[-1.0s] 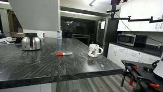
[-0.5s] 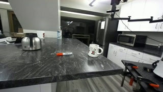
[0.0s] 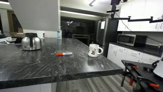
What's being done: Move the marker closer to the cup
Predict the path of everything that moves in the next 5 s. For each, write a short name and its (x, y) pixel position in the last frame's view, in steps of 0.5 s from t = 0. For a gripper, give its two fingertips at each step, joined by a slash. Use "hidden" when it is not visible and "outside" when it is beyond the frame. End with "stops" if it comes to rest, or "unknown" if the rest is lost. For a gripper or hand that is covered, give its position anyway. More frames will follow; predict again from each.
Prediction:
gripper: (112, 18)/(112, 17) (112, 19)/(112, 18) (105, 20)/(105, 19) (94, 22)/(94, 22) (83, 25)/(85, 26) (77, 30)/(79, 32) (76, 31)/(79, 33) (73, 38)/(76, 40) (69, 45)/(73, 48) (65, 48)/(68, 52) (64, 52)/(67, 54)

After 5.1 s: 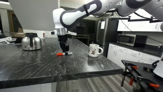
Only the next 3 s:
marker with orange cap: (64, 54) (64, 53) (64, 56) (69, 58) (75, 59) (77, 60) (77, 60)
gripper: (64, 53)/(67, 55) (64, 53)/(65, 54) (63, 56)/(65, 57) (69, 58)/(70, 59) (75, 57)/(77, 58) (75, 53)/(82, 55) (74, 46)/(82, 49)

